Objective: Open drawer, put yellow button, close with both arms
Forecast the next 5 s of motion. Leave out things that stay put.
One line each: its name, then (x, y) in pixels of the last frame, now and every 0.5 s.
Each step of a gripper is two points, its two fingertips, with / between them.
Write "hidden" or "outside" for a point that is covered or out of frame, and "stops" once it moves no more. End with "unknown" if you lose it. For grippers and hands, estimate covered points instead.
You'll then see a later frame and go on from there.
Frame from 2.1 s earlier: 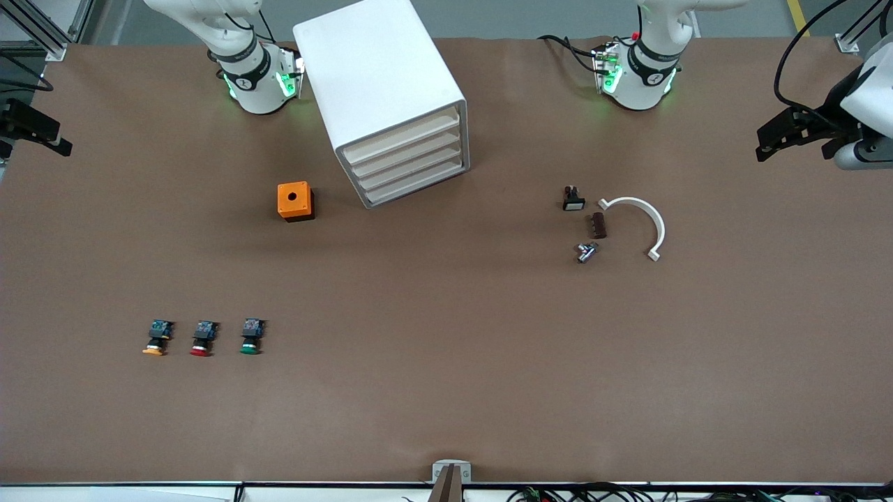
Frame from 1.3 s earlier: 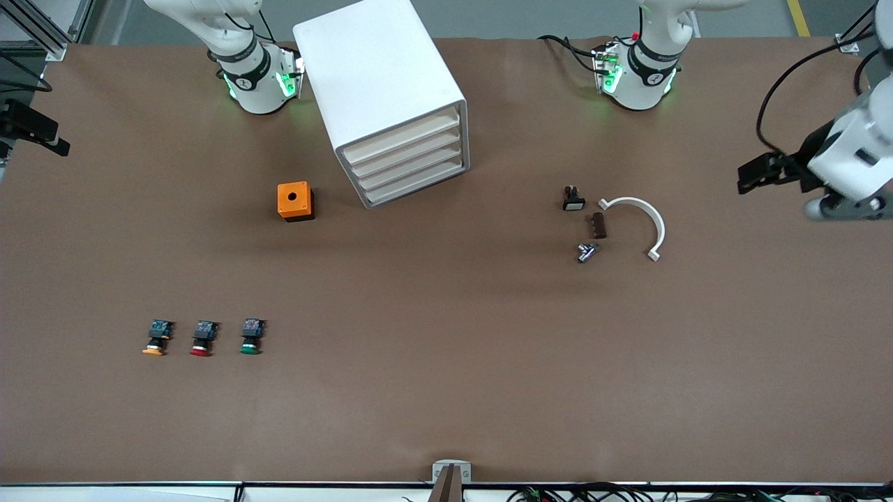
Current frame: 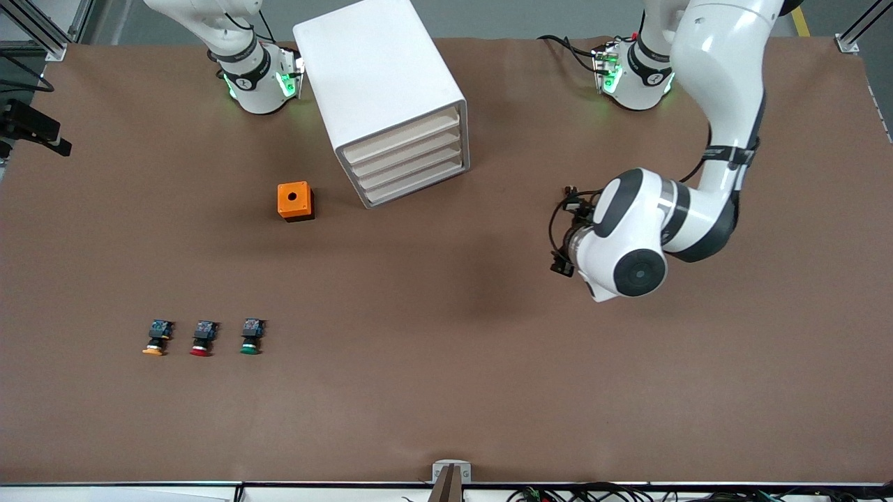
yellow push button: (158, 337) (158, 337) (158, 337) (158, 337) (158, 337) (158, 338) (158, 338) (158, 339) (218, 291) (284, 238) (348, 190)
white cabinet drawer: (378, 77) (378, 77) (378, 77) (378, 77) (378, 77) (386, 93) (399, 122) (412, 151) stops
robot's left gripper: (554, 246)/(569, 208) (491, 224)/(497, 187) (444, 179)/(438, 149) (425, 147)/(419, 126) (419, 132)/(416, 122) (437, 161)/(435, 157) (454, 198)/(452, 191) (478, 239)/(472, 208) (547, 280)/(544, 242) (594, 298)/(595, 256) (609, 291)/(624, 249)
robot's right gripper: (10, 152)/(68, 150) outside/(59, 149) (46, 216)/(94, 217) (49, 264)/(94, 268) (97, 304)/(134, 310) (130, 324)/(165, 329) (140, 327)/(173, 332) (154, 331)/(169, 334) (157, 299)/(171, 306) (242, 218)/(255, 231) (360, 172)/(372, 186)

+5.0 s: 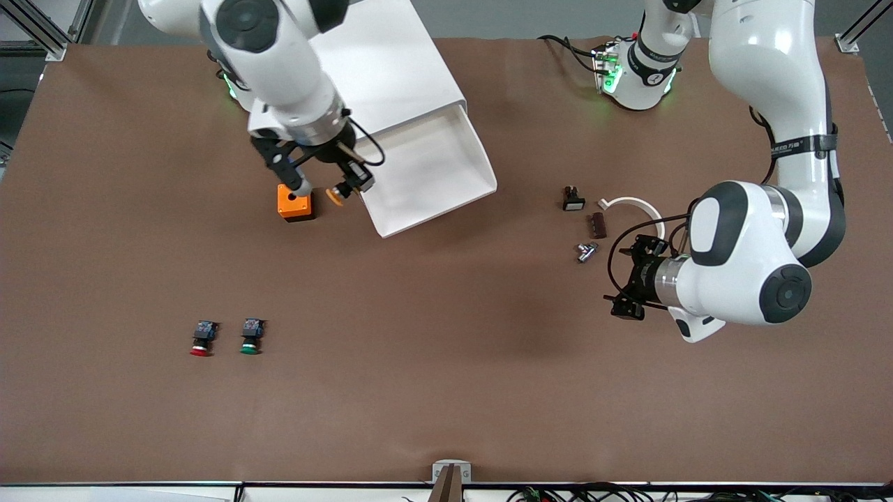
yellow push button: (343, 190) (389, 188) (415, 187) (422, 191) (424, 188) (415, 176) (406, 162) hidden hidden hidden hidden
white cabinet drawer: (413, 153) (413, 153) (413, 153) (413, 153) (413, 153) (405, 138) (395, 116) (378, 77) stops
robot's left gripper: (609, 293)/(622, 250) (582, 283)/(610, 247) (547, 285)/(581, 258) (498, 270)/(536, 251) (469, 253)/(507, 237) (432, 220)/(470, 207) (406, 190)/(444, 177) (392, 160)/(427, 146) (392, 159)/(427, 144) (473, 249)/(509, 228) (611, 302)/(654, 282)
robot's right gripper: (353, 173)/(366, 187) (398, 176)/(409, 190) (420, 174)/(430, 188) (423, 169)/(439, 192) (368, 188)/(398, 220) (201, 232)/(246, 254) (52, 240)/(102, 245) (42, 230)/(91, 237) (65, 235)/(115, 239) (35, 228)/(90, 233) (19, 189)/(77, 193)

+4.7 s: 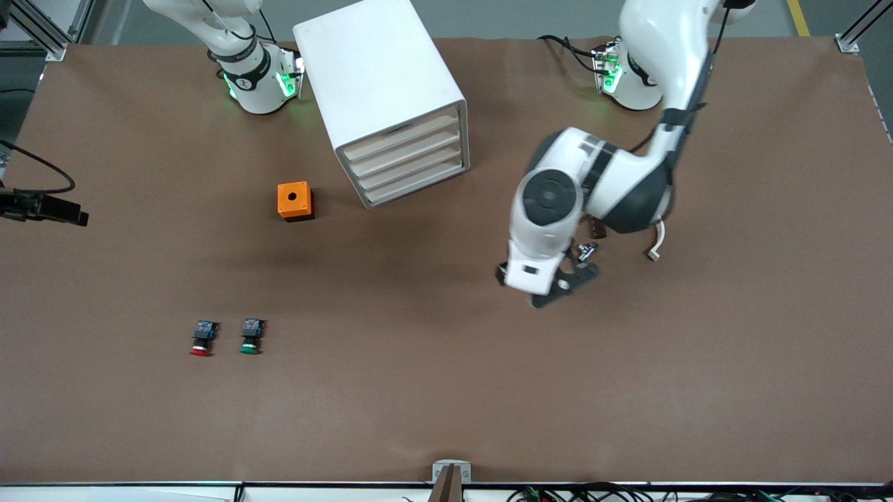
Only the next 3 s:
robot's left gripper: (512, 275)/(549, 253) (649, 297)/(695, 277) (721, 238)/(778, 224) (747, 181)/(805, 172) (729, 160)/(788, 152) (731, 160)/(790, 153) (736, 171)/(796, 164)
robot's right gripper: (27, 215)/(84, 219) (18, 181)/(77, 185) (32, 175)/(89, 178) (32, 168)/(91, 169) (23, 174)/(84, 175) (25, 156)/(84, 157) (26, 153)/(82, 155)

